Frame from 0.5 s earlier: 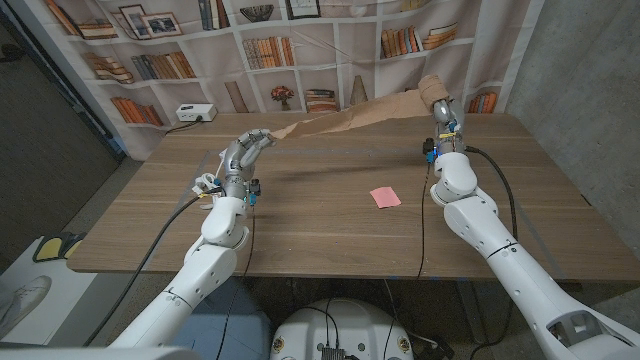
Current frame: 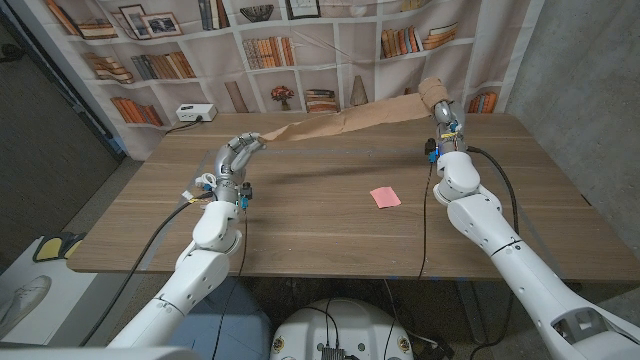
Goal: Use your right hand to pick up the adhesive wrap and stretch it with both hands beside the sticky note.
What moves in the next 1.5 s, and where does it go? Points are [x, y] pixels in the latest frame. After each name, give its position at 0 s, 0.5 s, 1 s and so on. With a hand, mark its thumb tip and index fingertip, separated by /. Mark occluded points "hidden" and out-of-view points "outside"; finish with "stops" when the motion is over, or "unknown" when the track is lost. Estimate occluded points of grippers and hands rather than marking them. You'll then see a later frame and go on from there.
left robot hand: [263, 142]/[261, 137] [258, 147]/[256, 142] [253, 152]/[251, 147] [249, 156]/[247, 151]

